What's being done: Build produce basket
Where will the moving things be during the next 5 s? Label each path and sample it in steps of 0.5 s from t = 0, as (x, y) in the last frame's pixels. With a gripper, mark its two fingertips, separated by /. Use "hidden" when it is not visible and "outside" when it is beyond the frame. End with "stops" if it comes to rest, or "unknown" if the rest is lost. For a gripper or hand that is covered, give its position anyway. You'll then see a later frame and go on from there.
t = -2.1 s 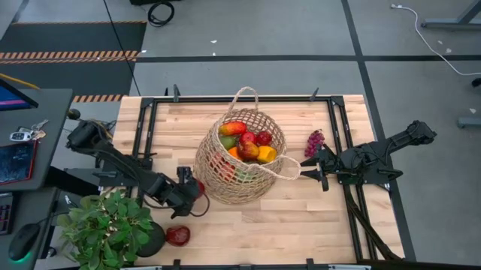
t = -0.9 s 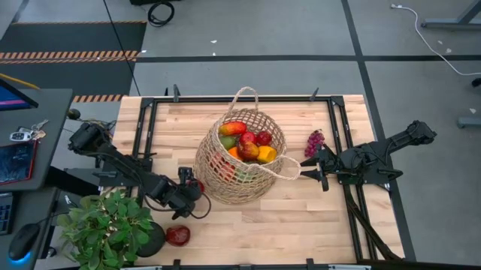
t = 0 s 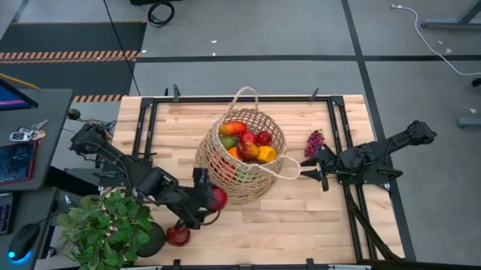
round red apple: (216, 198) (226, 198) (227, 197) (227, 196) (229, 191) (231, 186) (230, 187) (230, 189) (232, 189) (240, 183) (253, 160)
robot's left gripper: (218, 189)/(216, 210) (229, 187)/(227, 212) (238, 185)/(236, 211) (236, 186)/(230, 211) (235, 185)/(225, 202) (238, 184)/(226, 192) (237, 180)/(227, 196) (231, 178)/(233, 199) (227, 182)/(237, 195) (232, 177)/(241, 192) (248, 144)/(258, 157)

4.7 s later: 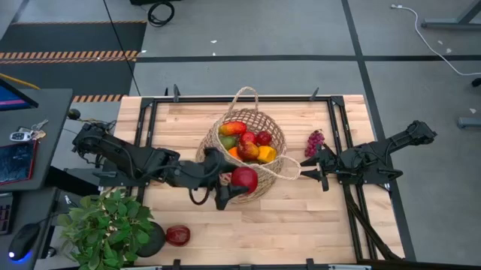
round red apple: (244, 180) (261, 143) (265, 137) (263, 137) (262, 138) stops
robot's left gripper: (242, 169)/(249, 186) (257, 133)/(267, 144) (261, 131)/(272, 139) (260, 129)/(271, 137) (256, 131)/(266, 143) (257, 131)/(265, 144) (259, 133)/(266, 148) (261, 129)/(268, 146) (273, 117)/(274, 140) (261, 131)/(260, 156) (229, 170)/(227, 193)

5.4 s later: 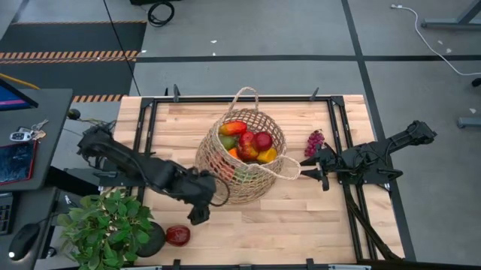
dark red apple: (178, 235) (178, 235) (178, 235) (178, 235) (177, 234) (177, 233) (188, 224) (232, 203) (268, 188) (286, 169) (289, 142)
robot's left gripper: (206, 191)/(211, 212) (195, 216)/(203, 235) (181, 227)/(192, 244) (172, 227)/(181, 246) (174, 224)/(180, 244) (176, 224)/(180, 242) (183, 217)/(189, 233) (226, 195)/(231, 213) (265, 177)/(264, 199) (288, 156)/(280, 176) (294, 137)/(283, 143)

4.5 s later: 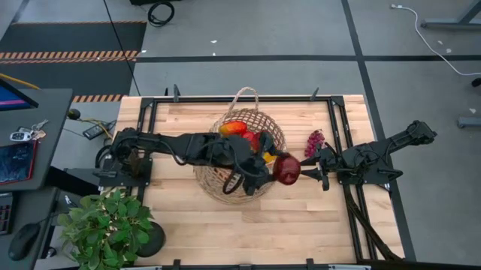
dark red apple: (286, 169) (289, 142) (290, 136) (287, 131) (274, 132) (259, 138) (255, 132) (251, 135) (247, 139) (245, 140) (243, 139)
robot's left gripper: (288, 156)/(280, 176) (294, 137)/(283, 143) (293, 136)/(283, 131) (288, 116)/(285, 137) (269, 129)/(277, 143) (251, 136)/(263, 144) (251, 133)/(265, 139) (254, 141)/(265, 150) (253, 139)/(260, 152) (244, 138)/(250, 155) (244, 125)/(252, 144)

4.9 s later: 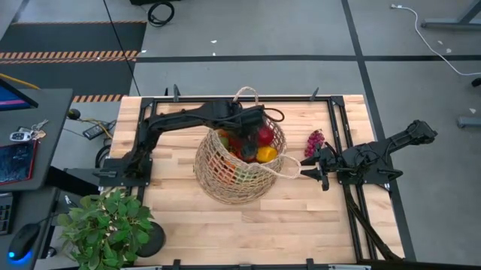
robot's left gripper: (244, 130)/(252, 147) (239, 114)/(245, 135) (223, 106)/(230, 129) (209, 104)/(219, 126) (192, 117)/(204, 134) (186, 127)/(196, 140) (184, 131)/(193, 143) (185, 134)/(193, 145) (189, 140)/(195, 154) (186, 133)/(194, 150) (186, 133)/(194, 150)

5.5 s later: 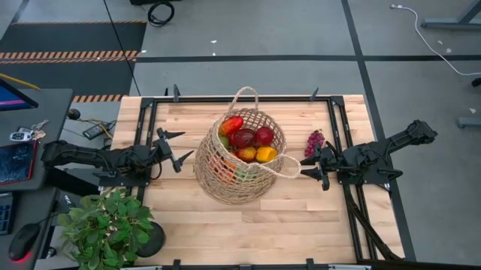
robot's right gripper: (298, 172)/(297, 165) (298, 172)/(297, 165) (303, 161)/(300, 154) (302, 165)/(300, 157) (297, 166)/(298, 159) (298, 171)/(298, 165) (299, 162)/(303, 157) (304, 150)/(310, 145) (307, 148)/(316, 142) stops

